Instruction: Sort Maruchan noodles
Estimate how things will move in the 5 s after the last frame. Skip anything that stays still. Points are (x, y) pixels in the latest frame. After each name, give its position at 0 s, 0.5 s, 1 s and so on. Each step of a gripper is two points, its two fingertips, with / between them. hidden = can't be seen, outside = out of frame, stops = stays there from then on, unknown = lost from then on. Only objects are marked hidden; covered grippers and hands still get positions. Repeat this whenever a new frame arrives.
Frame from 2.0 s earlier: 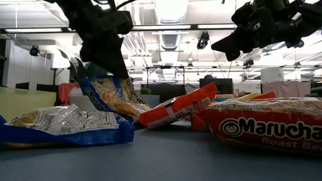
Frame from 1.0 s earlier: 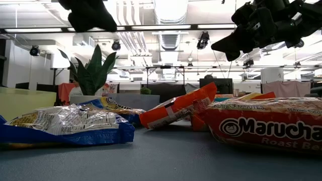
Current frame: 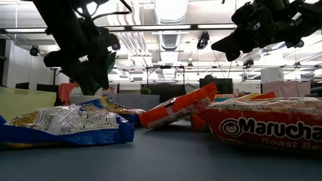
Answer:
blue and yellow soy sauce noodle packet: (111, 112) (111, 113) (111, 114) (111, 113) (114, 96) (104, 65) (66, 21) (25, 32) (16, 61) (12, 79) (14, 82)
robot's left gripper: (94, 91)/(106, 89) (97, 106)/(108, 104) (104, 109)/(109, 108) (107, 108)/(107, 108) (120, 86)/(120, 86) (113, 41)/(113, 41) (71, 4)/(71, 4) (30, 16)/(30, 16) (16, 39)/(16, 39) (22, 61)/(22, 61) (33, 74)/(33, 74)
robot's right gripper: (212, 47)/(212, 47) (211, 44)/(211, 44) (209, 39)/(209, 39) (209, 38)/(209, 38) (209, 39)/(209, 39) (209, 39)/(209, 39) (209, 39)/(209, 39) (209, 41)/(209, 42) (205, 53)/(205, 54) (200, 58)/(200, 58) (200, 59)/(200, 59)

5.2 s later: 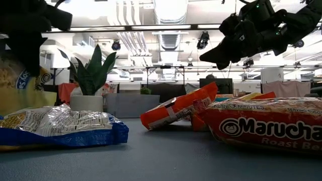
blue and yellow soy sauce noodle packet: (15, 83) (24, 81) (25, 81) (24, 82) (23, 85) (21, 104) stops
pale yellow plastic bin: (21, 107) (32, 106) stops
robot's left gripper: (37, 75)/(37, 75) (48, 73)/(48, 73) (57, 71)/(60, 69) (65, 68)/(69, 64) (75, 59)/(77, 54) (48, 64)/(51, 64) (51, 71)/(55, 71) (89, 56)/(91, 53) (92, 55)/(95, 51) (101, 51)/(104, 47) (112, 56)/(116, 55)
robot's right gripper: (200, 59)/(200, 59) (200, 59)/(200, 59) (200, 59)/(200, 59) (200, 59)/(200, 59) (200, 59)/(200, 59) (200, 59)/(200, 59) (200, 59)/(200, 59) (200, 58)/(200, 59) (196, 51)/(196, 51) (190, 40)/(190, 41) (194, 39)/(193, 39)

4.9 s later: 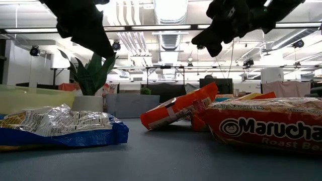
orange and yellow noodle packet: (180, 106) (180, 106) (180, 106) (180, 106) (180, 106) (181, 107) (182, 108) (182, 106) (179, 101) (180, 81) (197, 47)
robot's left gripper: (109, 57)/(112, 55) (136, 49)/(138, 48) (153, 75)/(152, 75) (154, 84)/(154, 84) (156, 91)/(156, 91) (158, 101)/(158, 101) (157, 109)/(157, 109) (158, 114)/(158, 114) (157, 114)/(157, 114) (153, 85)/(153, 85) (161, 32)/(161, 32)
robot's right gripper: (192, 41)/(192, 41) (207, 34)/(207, 35) (215, 70)/(215, 70) (204, 84)/(204, 84) (212, 76)/(213, 76) (211, 72)/(217, 81) (195, 78)/(206, 93) (181, 91)/(191, 110) (169, 87)/(173, 103) (171, 69)/(172, 77) (196, 30)/(193, 36)

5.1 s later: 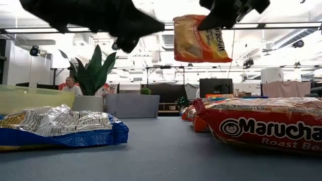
orange and yellow noodle packet: (201, 40) (207, 36) (200, 45) (193, 49) (184, 50) (182, 56) (180, 60) (182, 61) (192, 63) (216, 71) (227, 85)
robot's left gripper: (163, 26)/(163, 26) (171, 32)/(172, 27) (172, 36)/(175, 28) (175, 43)/(177, 35) (179, 51)/(181, 45) (177, 54)/(180, 51) (175, 59)/(177, 58) (174, 60)/(177, 57) (170, 50)/(175, 46) (164, 38)/(168, 33) (164, 42)/(168, 37)
robot's right gripper: (200, 29)/(197, 34) (210, 26)/(207, 30) (203, 39)/(201, 42) (194, 40)/(193, 42) (186, 42)/(185, 44) (187, 42)/(186, 47) (189, 45)/(188, 51) (185, 53)/(185, 55) (196, 56)/(196, 57) (220, 65)/(219, 65) (228, 81)/(227, 81)

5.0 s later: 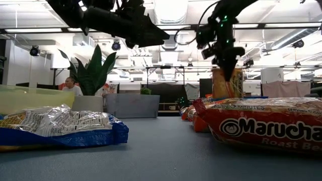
orange and yellow noodle packet: (227, 85) (225, 96) (224, 96) (220, 99) (219, 100) (217, 100) (215, 99) stops
robot's left gripper: (164, 42)/(168, 37) (163, 43)/(167, 39) (163, 44)/(167, 40) (163, 44)/(167, 40) (162, 46)/(167, 41) (162, 48)/(166, 43) stops
robot's right gripper: (228, 81)/(227, 81) (226, 95)/(225, 95) (224, 92)/(222, 90) (218, 73)/(219, 74) (229, 102)/(229, 102) (223, 107)/(223, 107) (222, 110)/(222, 110) (222, 119)/(222, 119) (219, 106)/(219, 106) (219, 78)/(219, 78) (211, 64)/(211, 64)

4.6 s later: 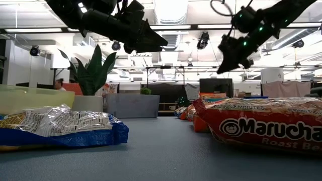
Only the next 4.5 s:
red and yellow noodle packet: hidden hidden hidden hidden hidden hidden hidden (271, 94) (206, 55) (185, 48)
red roast beef noodle packet: (269, 125) (269, 125) (269, 125) (269, 125) (269, 125) (269, 125) (269, 125) (273, 125) (279, 126) (279, 126)
orange and yellow noodle packet: (229, 119) (229, 119) (229, 119) (229, 119) (229, 119) (227, 116) (225, 112) (223, 104) (220, 116) (220, 116)
robot's left gripper: (162, 49)/(166, 43) (161, 50)/(166, 45) (156, 64)/(159, 59) (155, 66)/(157, 60) (154, 68)/(155, 62) (154, 67)/(155, 61) (160, 55)/(162, 48) (163, 48)/(165, 40) (167, 35)/(169, 24) (163, 37)/(169, 29)
robot's right gripper: (217, 73)/(217, 73) (210, 63)/(210, 63) (213, 61)/(213, 61) (274, 83)/(274, 83) (296, 92)/(299, 98) (288, 109)/(294, 123) (285, 112)/(285, 117) (272, 92)/(271, 94) (216, 59)/(216, 60) (191, 56)/(192, 56)

